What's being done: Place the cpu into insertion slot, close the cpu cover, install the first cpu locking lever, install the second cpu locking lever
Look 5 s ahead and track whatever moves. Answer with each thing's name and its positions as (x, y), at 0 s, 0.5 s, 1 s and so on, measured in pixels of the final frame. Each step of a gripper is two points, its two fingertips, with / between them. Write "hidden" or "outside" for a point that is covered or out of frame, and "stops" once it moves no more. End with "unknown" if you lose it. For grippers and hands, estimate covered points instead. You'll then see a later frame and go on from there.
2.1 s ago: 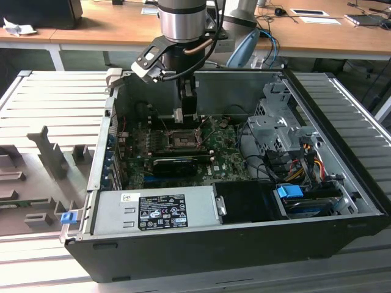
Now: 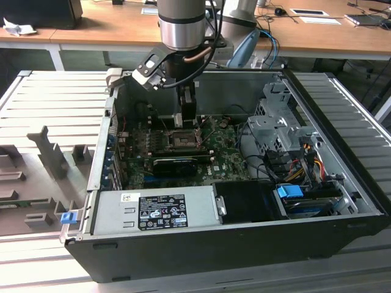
silver CPU chip: (186, 120) (186, 121) (186, 122) (186, 122) (186, 122) (186, 123) (185, 125) (185, 126) (185, 127) (185, 129) (185, 131)
gripper: (188, 132)/(186, 119) (188, 132)/(186, 119) (188, 133)/(186, 120) (188, 133)/(186, 120) (188, 134)/(186, 121) (188, 134)/(186, 121) (188, 135)/(186, 122) (188, 137)/(186, 124) (188, 139)/(186, 126) stops

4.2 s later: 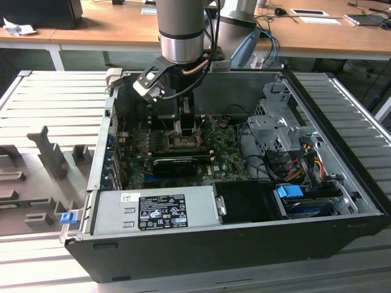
silver CPU chip: (185, 128) (185, 129) (185, 131) (185, 133) (185, 135) (184, 136) stops
gripper: (188, 140)/(186, 126) (188, 141)/(186, 127) (188, 143)/(186, 129) (187, 145)/(185, 132) (187, 147)/(185, 134) (186, 148)/(184, 136) stops

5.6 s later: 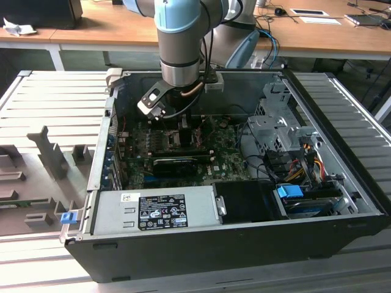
gripper: (186, 151)/(184, 137) (186, 152)/(184, 136) (187, 151)/(185, 137) (187, 151)/(185, 137) (187, 151)/(185, 135) (187, 145)/(186, 136) (187, 140)/(186, 139) (187, 139)/(187, 139) (187, 138)/(187, 138) (187, 136)/(187, 136) (187, 133)/(187, 133)

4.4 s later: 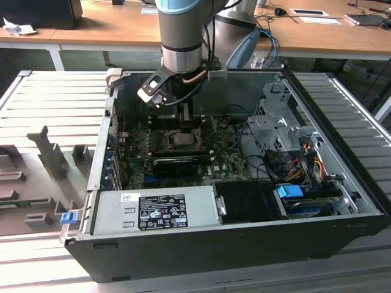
gripper: (187, 136)/(187, 136) (187, 134)/(187, 134) (187, 133)/(187, 133) (189, 133)/(189, 133) (189, 133)/(189, 132) (189, 133)/(189, 132) (189, 131)/(189, 131) (190, 131)/(190, 131) stops

